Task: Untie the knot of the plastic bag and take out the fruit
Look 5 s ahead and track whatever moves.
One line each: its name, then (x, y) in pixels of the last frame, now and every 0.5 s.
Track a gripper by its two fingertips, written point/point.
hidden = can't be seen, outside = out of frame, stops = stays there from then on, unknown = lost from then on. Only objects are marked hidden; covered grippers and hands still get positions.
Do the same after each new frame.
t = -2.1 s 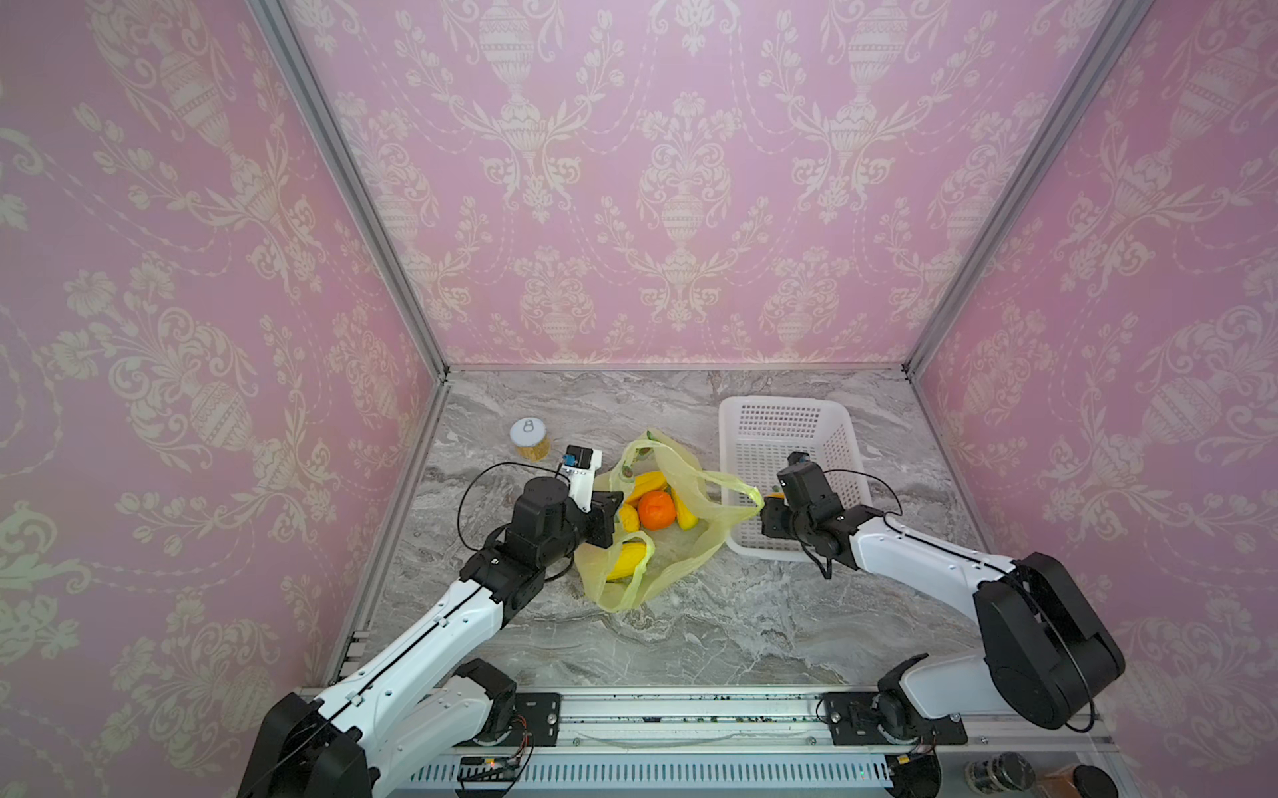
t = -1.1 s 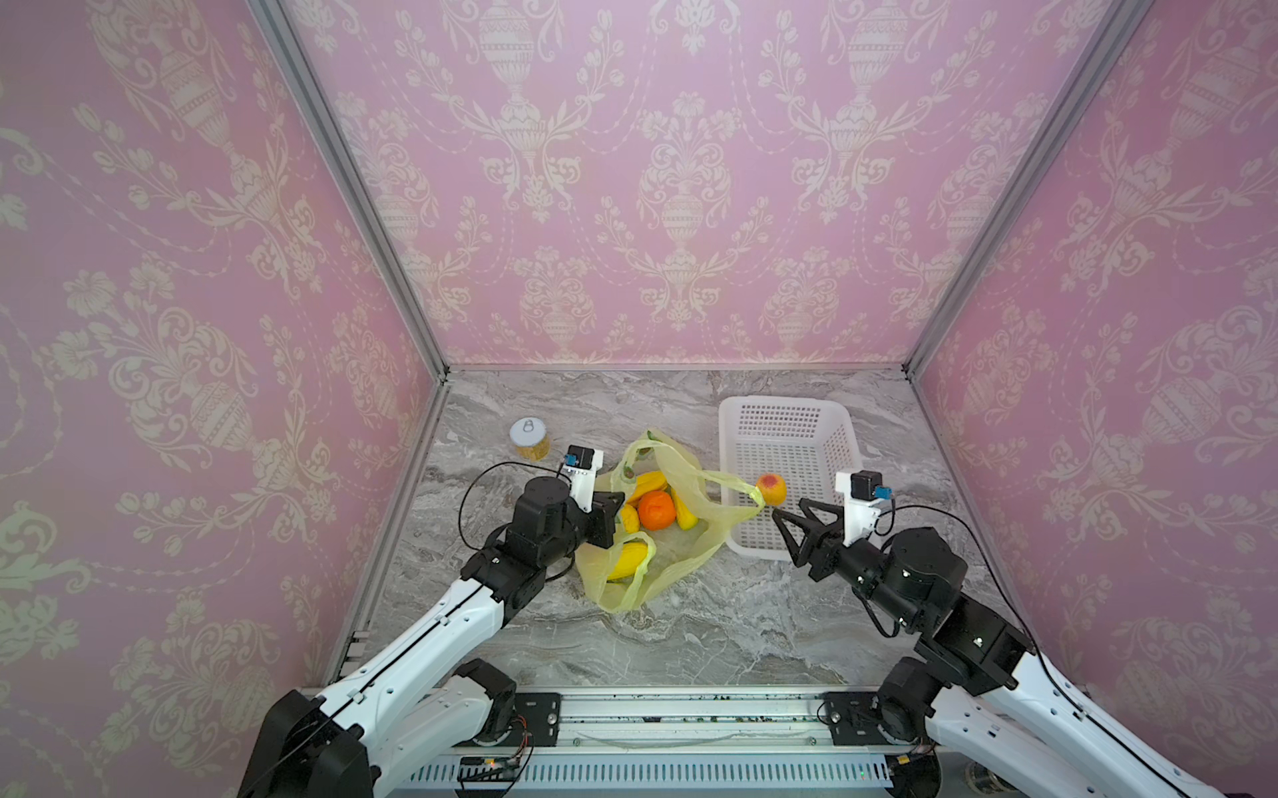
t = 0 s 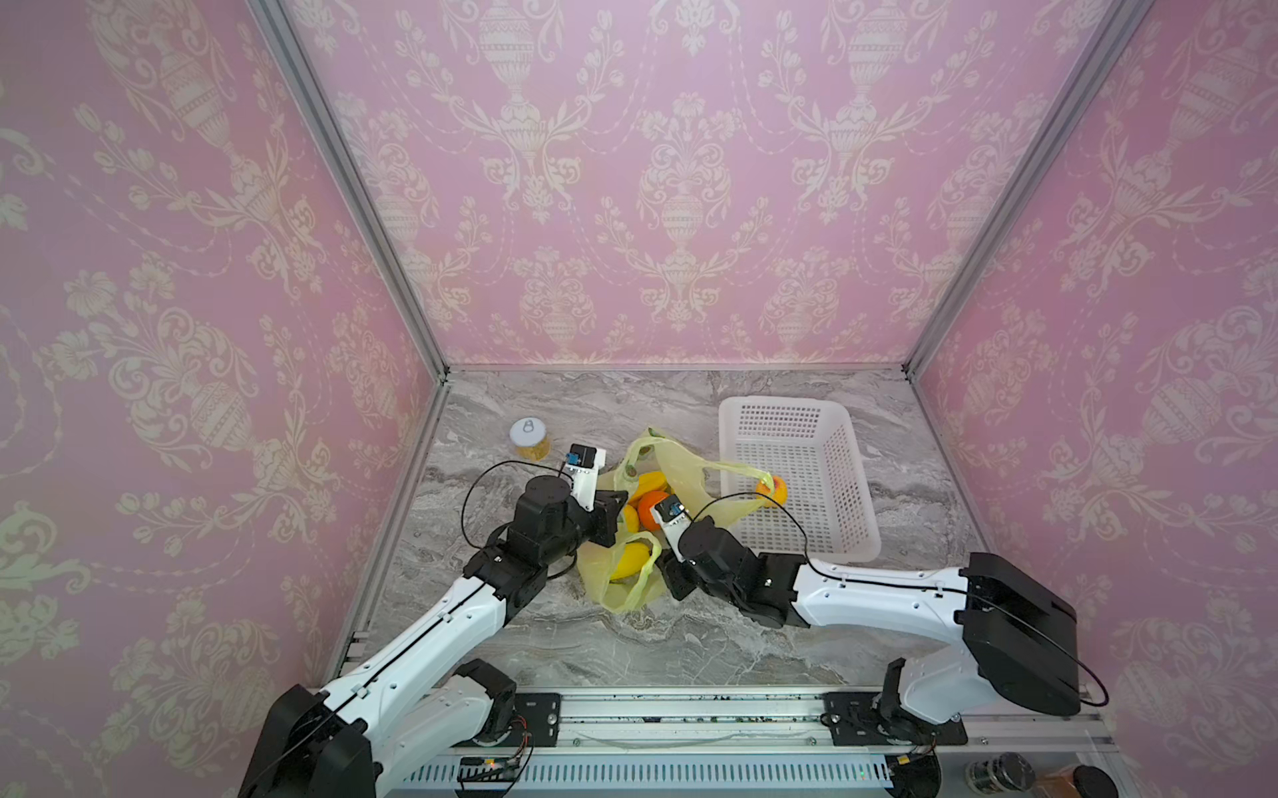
long yellow mango: (629, 563) (619, 566) (604, 568) (607, 567) (603, 562) (616, 563) (660, 565) (737, 534) (808, 510) (805, 508) (808, 487)
robot's left gripper: (626, 495)/(627, 495) (620, 491)/(621, 492) (596, 494)/(597, 494) (602, 508)/(603, 508) (587, 510)/(588, 510) (603, 511)/(604, 511) (616, 498)/(617, 499) stops
robot's right gripper: (650, 553)/(666, 541) (608, 551)/(645, 525) (586, 560)/(621, 530) (594, 576)/(624, 544) (586, 571)/(610, 546) (610, 564)/(620, 553) (643, 558)/(653, 547) (737, 515)/(748, 507) (802, 488)/(814, 488) (798, 490)/(810, 491) (805, 471)/(816, 473)

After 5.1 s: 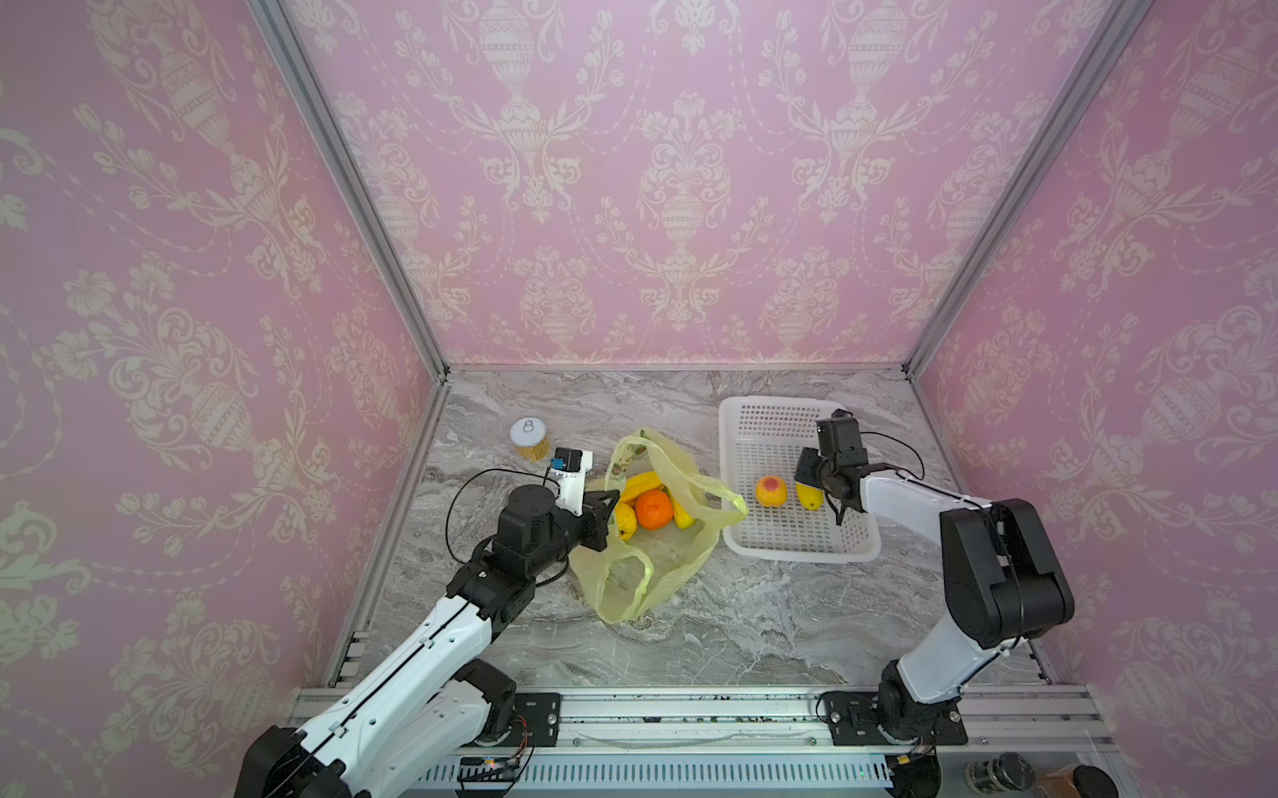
robot's right gripper: (806, 464)/(816, 467) (798, 448)/(822, 457) (803, 457)/(835, 470) (791, 460)/(805, 458) (668, 559)/(673, 549) (653, 527)/(657, 523) (664, 523)/(677, 512) (645, 532)/(651, 527) (638, 518)/(660, 506) (627, 503)/(666, 484) (640, 507)/(664, 496)

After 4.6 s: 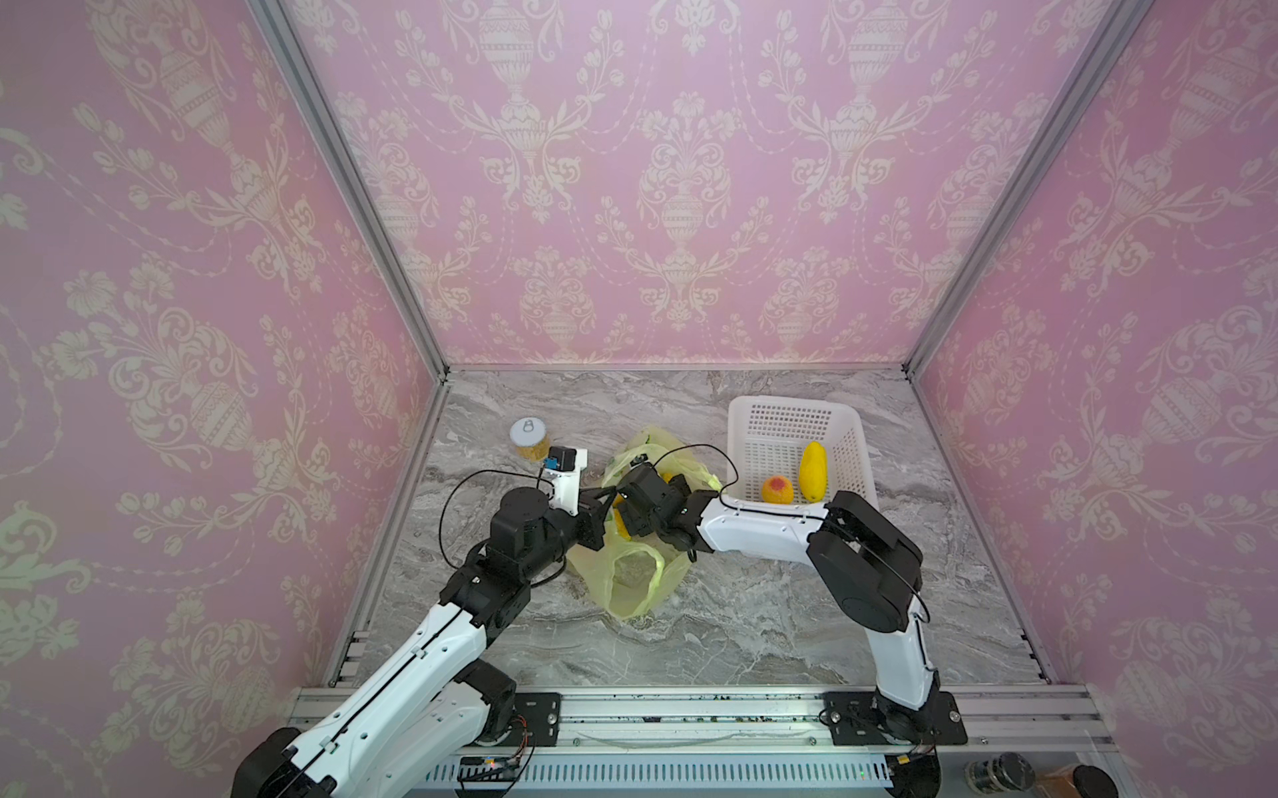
round orange: hidden (633, 505) (681, 497) (781, 481) (802, 460) (764, 448) (746, 447) stops
robot's right gripper: (630, 505)/(669, 486) (642, 509)/(666, 497) (665, 503)/(692, 489) (759, 477)/(790, 469) (801, 467)/(830, 472) (742, 430)/(768, 432) (733, 443)/(758, 444) (741, 438)/(776, 441) (775, 432)/(809, 433) (698, 501)/(716, 484) (633, 543)/(645, 534)

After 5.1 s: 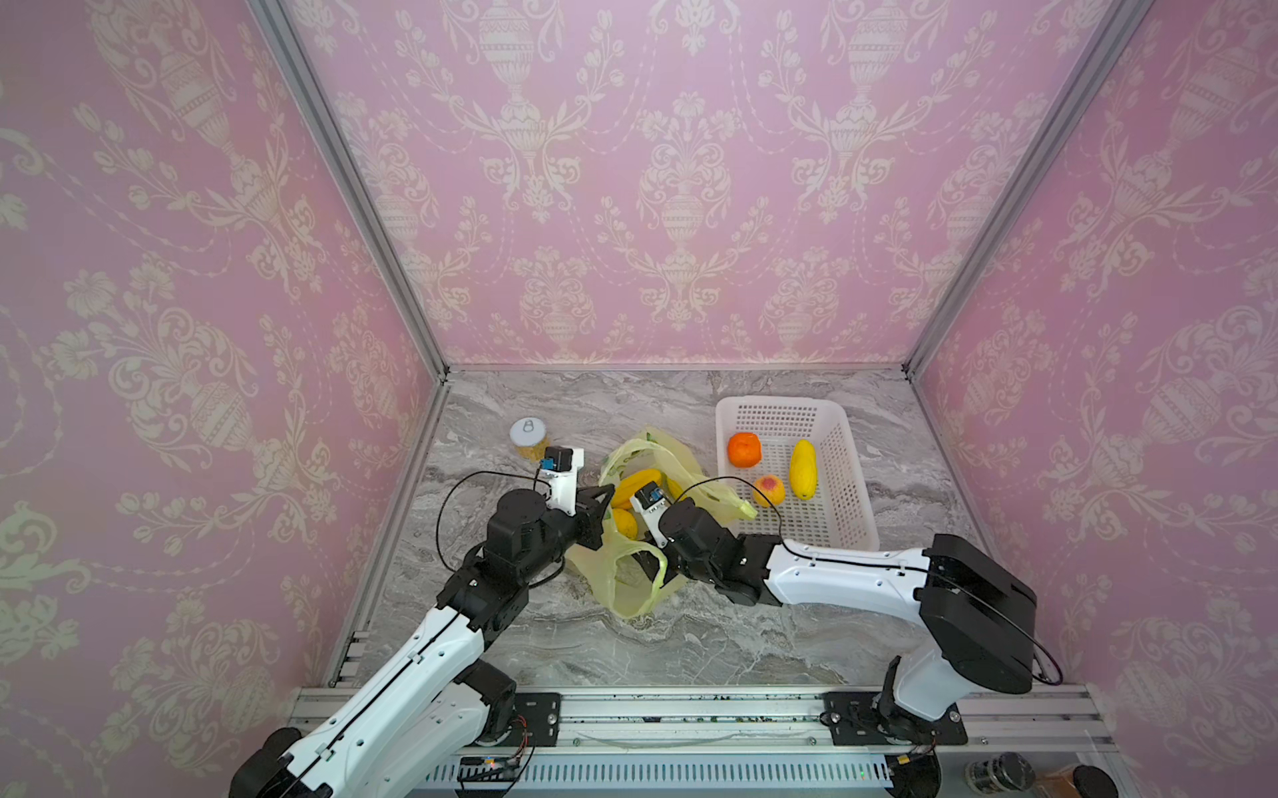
yellow lemon-like fruit: (625, 523) (623, 521) hidden (639, 503) (707, 485) (775, 467) (807, 457) hidden hidden hidden (781, 445)
robot's right gripper: (628, 549)/(645, 536) (601, 537)/(640, 515) (608, 531)/(634, 518) (622, 517)/(649, 504) (650, 508)/(678, 493) (750, 469)/(782, 461) (787, 457)/(818, 461) (773, 436)/(801, 441) (766, 439)/(792, 444) (761, 440)/(800, 447) (765, 434)/(804, 435)

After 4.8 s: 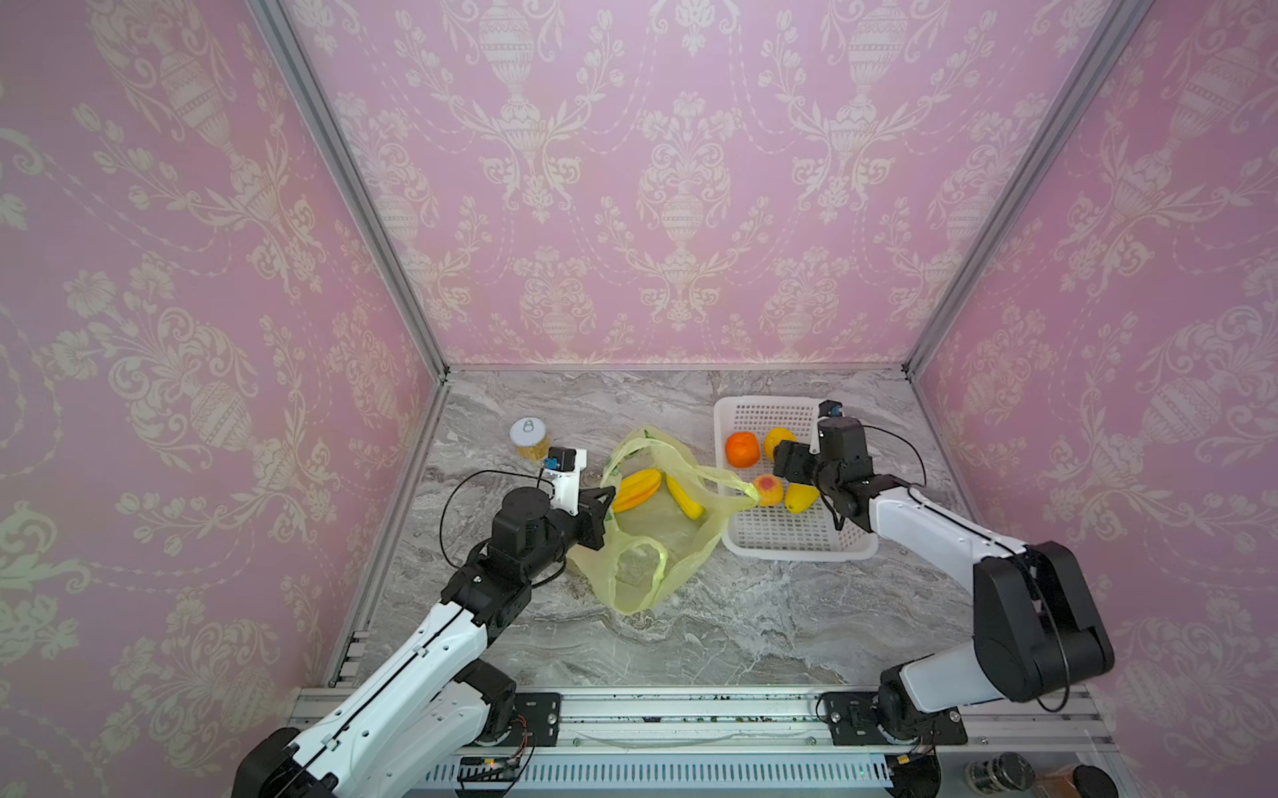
robot's right gripper: (775, 449)/(814, 456) (762, 458)/(792, 448) (673, 510)/(686, 500) (720, 495)/(744, 475) (641, 535)/(645, 531) (619, 540)/(627, 536) (586, 540)/(608, 534) (560, 536)/(590, 527) (559, 538)/(583, 530) (564, 543)/(584, 535) (605, 526)/(629, 520)

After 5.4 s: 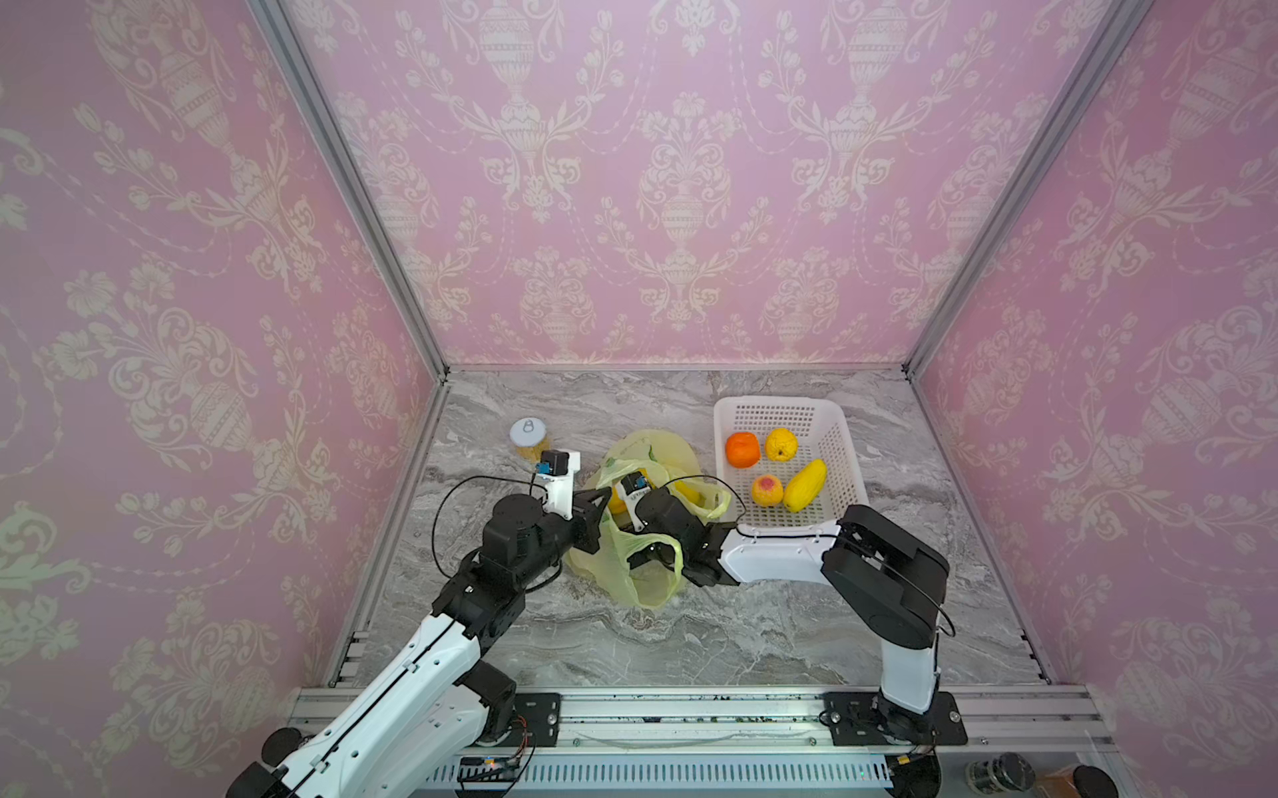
long yellow mango: (805, 485) (805, 485) (805, 485) (805, 485) (805, 485) (805, 479) (805, 460) stops
pinkish red apple: hidden hidden (633, 517) (700, 487) (774, 470) (810, 467) (807, 449) hidden (812, 519) (803, 535) hidden
robot's right gripper: (595, 543)/(628, 529) (580, 554)/(614, 538) (597, 547)/(622, 534) (675, 493)/(704, 478) (785, 457)/(817, 459) (799, 467)/(828, 473) (794, 440)/(821, 448) (785, 445)/(828, 457) (791, 451)/(834, 463) (779, 463)/(806, 455) (687, 530)/(702, 508)

